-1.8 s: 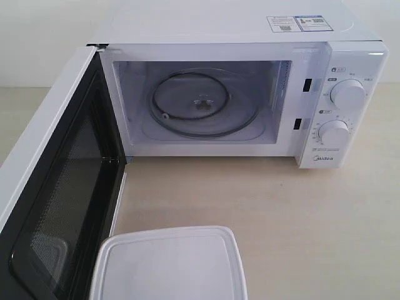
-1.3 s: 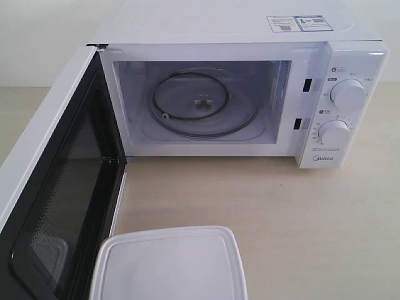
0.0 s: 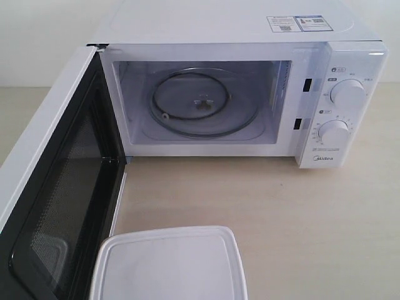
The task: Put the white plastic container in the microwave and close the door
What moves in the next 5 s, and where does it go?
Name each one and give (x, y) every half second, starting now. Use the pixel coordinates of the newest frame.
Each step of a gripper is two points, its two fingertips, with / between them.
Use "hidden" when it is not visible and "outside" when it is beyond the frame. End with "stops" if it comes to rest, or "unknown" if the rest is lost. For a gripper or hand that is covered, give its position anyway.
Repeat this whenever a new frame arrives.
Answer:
white plastic container: (169, 274) (169, 274) (169, 274) (169, 274) (169, 274) (169, 274) (169, 274) (172, 265) (177, 251) (177, 249) (176, 245)
robot's right gripper: outside outside outside outside (339, 140)/(339, 140) outside outside (216, 292)/(216, 292) (233, 205)/(234, 205) (207, 292)/(207, 292) (226, 288)/(226, 288)

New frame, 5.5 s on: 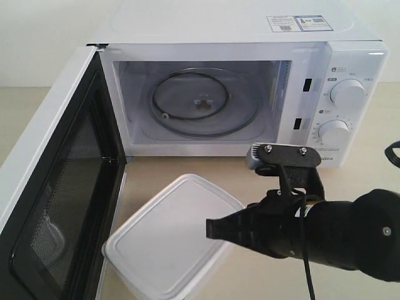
robot's right gripper: (237, 224)/(237, 224) (252, 163)/(252, 163) (259, 259)/(259, 259) (250, 268)/(250, 268) (246, 249)/(246, 249) (233, 269)/(233, 269) (225, 254)/(243, 265) (203, 240)/(221, 249) (229, 214)/(241, 227) (228, 250)/(242, 266) (211, 245)/(226, 262)

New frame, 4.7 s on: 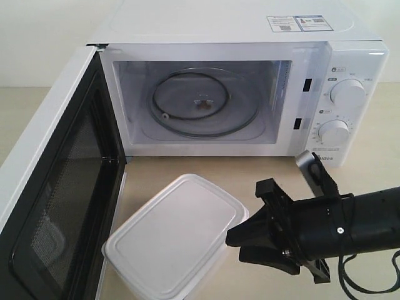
white plastic container: (176, 240) (176, 240) (176, 240) (164, 232) (177, 226) (198, 223) (205, 207) (210, 177) (211, 174) (209, 153) (202, 131)
robot's right gripper: (226, 237)/(239, 254) (212, 251)/(228, 269) (210, 238)/(225, 256) (200, 241)/(205, 247) (211, 216)/(216, 222) (238, 225)/(243, 230) (249, 225)/(255, 231) (245, 201)/(249, 208) (235, 198)/(238, 204) (229, 175)/(232, 181) (211, 148)/(213, 154)

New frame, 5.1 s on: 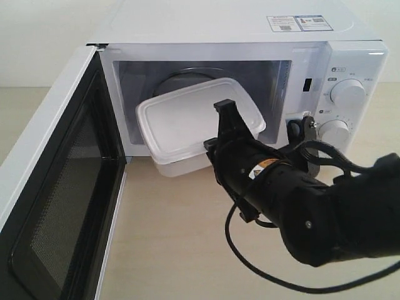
white plastic container: (200, 126) (196, 105) (191, 99) (191, 98) (192, 101) (194, 103) (194, 104) (194, 104) (196, 94) stops
robot's right gripper: (208, 142)/(210, 149) (203, 119)/(204, 125) (195, 109)/(196, 114) (196, 108)/(197, 113) (196, 100)/(200, 120) (176, 95)/(188, 115) (178, 123)/(178, 123) (187, 122)/(187, 122) (193, 105)/(193, 105) (198, 136)/(199, 136) (207, 213)/(207, 213)

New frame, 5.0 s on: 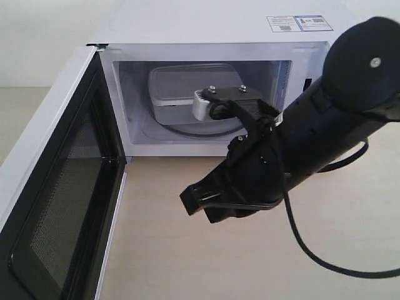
robot's right gripper: (207, 213)/(207, 213) (251, 254)/(251, 253) outside outside outside (288, 294)/(288, 294) (334, 231)/(334, 231) outside outside outside outside

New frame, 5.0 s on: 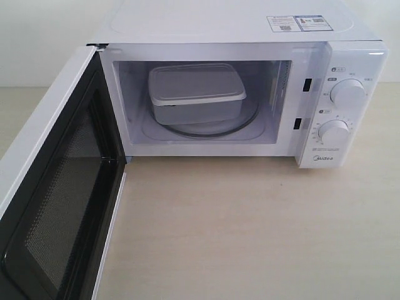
microwave door: (60, 189) (60, 189) (60, 189) (60, 189) (60, 189) (60, 189) (60, 189) (60, 189) (60, 189) (134, 171) (208, 153)
robot's left gripper: outside outside outside outside outside outside outside outside (1, 176)/(2, 179) (99, 168)/(100, 171) (143, 65)/(145, 67)

